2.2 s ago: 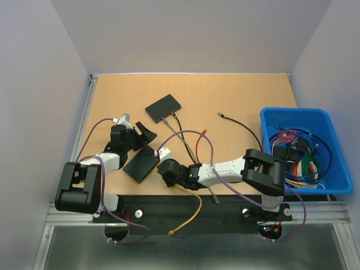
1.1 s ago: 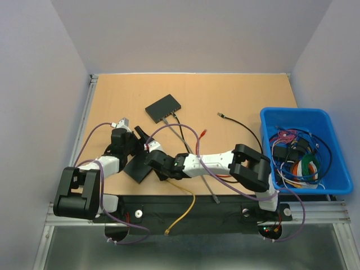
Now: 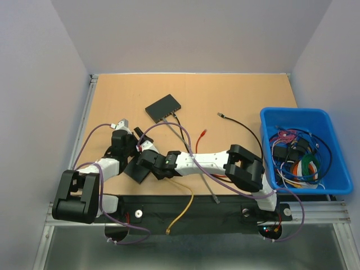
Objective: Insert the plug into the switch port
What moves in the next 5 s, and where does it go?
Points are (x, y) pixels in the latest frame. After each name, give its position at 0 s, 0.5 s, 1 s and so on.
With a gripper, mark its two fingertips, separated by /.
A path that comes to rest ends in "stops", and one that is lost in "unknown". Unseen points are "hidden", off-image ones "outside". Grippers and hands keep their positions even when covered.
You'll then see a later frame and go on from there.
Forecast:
black network switch: (142, 164) (142, 164) (140, 163) (139, 160) (139, 156) (140, 151) (140, 147) (140, 146) (141, 144) stops
yellow ethernet cable: (177, 200) (180, 199) (178, 200) (176, 199) (174, 196) (175, 189) (174, 187) (174, 185) (173, 178) (174, 176) (177, 176)
robot's left gripper: (142, 146)/(153, 140) (142, 146)/(152, 140) (141, 145)/(151, 140) (143, 143)/(153, 138) (145, 142)/(155, 137) (140, 144)/(150, 138) (128, 135)/(138, 127) (135, 136)/(144, 129) (135, 133)/(144, 127) stops
robot's right gripper: (159, 171)/(161, 169) (160, 170)/(161, 169) (158, 171)/(159, 170) (152, 172)/(153, 170) (156, 162)/(157, 161) (155, 158)/(156, 157) (156, 157)/(157, 156) (156, 155)/(157, 154) (155, 149)/(157, 148) (154, 150)/(155, 148) (160, 151)/(164, 147)

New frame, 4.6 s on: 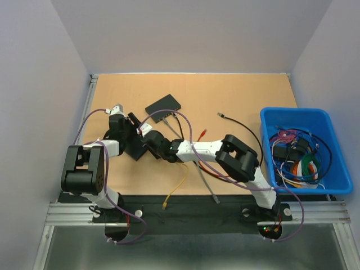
red ethernet cable: (217, 162) (217, 162) (217, 162) (217, 162) (217, 162) (219, 161) (224, 155) (219, 148) (199, 151) (184, 153) (184, 151)
robot's left gripper: (136, 131)/(145, 125) (136, 133)/(145, 127) (132, 132)/(140, 125) (128, 131)/(137, 125) (129, 134)/(137, 127) (129, 136)/(138, 129) (130, 135)/(138, 129) (124, 140)/(133, 132) (121, 146)/(127, 136) (125, 144)/(132, 135) (129, 144)/(135, 136)
robot's right gripper: (154, 149)/(155, 148) (160, 150)/(166, 145) (184, 127)/(193, 124) (198, 126)/(207, 125) (198, 130)/(205, 129) (200, 134)/(207, 134) (200, 135)/(201, 135) (192, 139)/(193, 138) (165, 155)/(166, 154) (154, 164)/(155, 163) (154, 159)/(155, 158)

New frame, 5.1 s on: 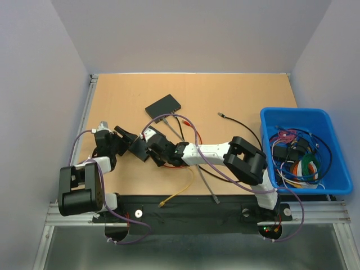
black network switch: (147, 143) (149, 142) (149, 141) (149, 140) (149, 140) (151, 139) (156, 138) (158, 138) (159, 139) (161, 144) (161, 144)
yellow ethernet cable: (179, 177) (180, 176) (183, 175) (183, 174) (183, 174) (185, 174) (188, 172) (188, 172) (188, 172) (198, 169) (198, 169)
red ethernet cable: (184, 151) (185, 150) (186, 148) (187, 147) (187, 146) (189, 146) (192, 145) (195, 145) (196, 144) (201, 141) (201, 141)
robot's left gripper: (129, 144)/(136, 136) (132, 142)/(139, 134) (134, 141)/(141, 134) (131, 141)/(139, 133) (135, 133)/(143, 126) (141, 134)/(150, 128) (146, 133)/(156, 129) (148, 133)/(158, 129) (148, 133)/(158, 128) (151, 142)/(161, 137) (147, 142)/(158, 137)
robot's right gripper: (154, 159)/(156, 158) (156, 157)/(157, 156) (158, 155)/(159, 154) (158, 154)/(159, 153) (158, 154)/(159, 153) (160, 153)/(161, 152) (164, 153)/(165, 152) (166, 152)/(167, 151) (165, 152)/(166, 151) (158, 142)/(168, 134) (167, 147)/(178, 139)

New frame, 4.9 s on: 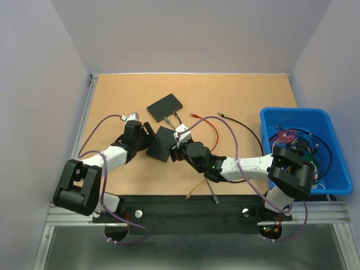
robot's right gripper: (166, 146)/(176, 138) (174, 154)/(183, 146) (173, 161)/(180, 154) (174, 158)/(178, 154) (179, 157)/(179, 156) (178, 156)/(178, 155) (175, 156)/(175, 155) (173, 158)/(173, 157) (170, 160)/(170, 159) stops

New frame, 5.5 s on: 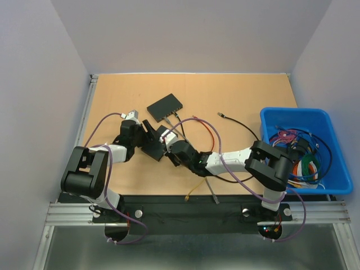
black network switch: (159, 143) (159, 143) (159, 143) (159, 143) (158, 142) (158, 142) (158, 141) (158, 141) (159, 137) (159, 134) (157, 134)
robot's left gripper: (149, 138)/(159, 134) (149, 138)/(159, 134) (149, 138)/(159, 134) (149, 138)/(159, 134) (148, 137)/(158, 133) (148, 136)/(158, 132) (148, 135)/(158, 131) (149, 134)/(159, 130) (158, 130)/(168, 127) (160, 132)/(169, 127) (143, 124)/(154, 119)
robot's right gripper: (169, 153)/(169, 153) (172, 155)/(173, 154) (171, 159)/(171, 159) (168, 157)/(169, 157) (167, 156)/(168, 156) (166, 155)/(166, 155) (164, 156)/(165, 155) (164, 155)/(164, 154) (160, 150)/(160, 149) (162, 153)/(171, 146) (165, 150)/(178, 141)

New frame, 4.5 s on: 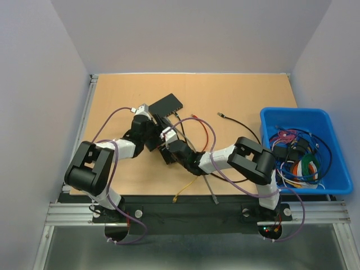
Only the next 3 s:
robot's left gripper: (160, 132)/(169, 127) (143, 124)/(154, 119) (137, 128)/(148, 124) (134, 133)/(146, 128) stops
robot's right gripper: (162, 153)/(171, 146) (165, 150)/(178, 141) (185, 149)/(201, 142) (201, 155)/(217, 149) (204, 157)/(220, 152) stops

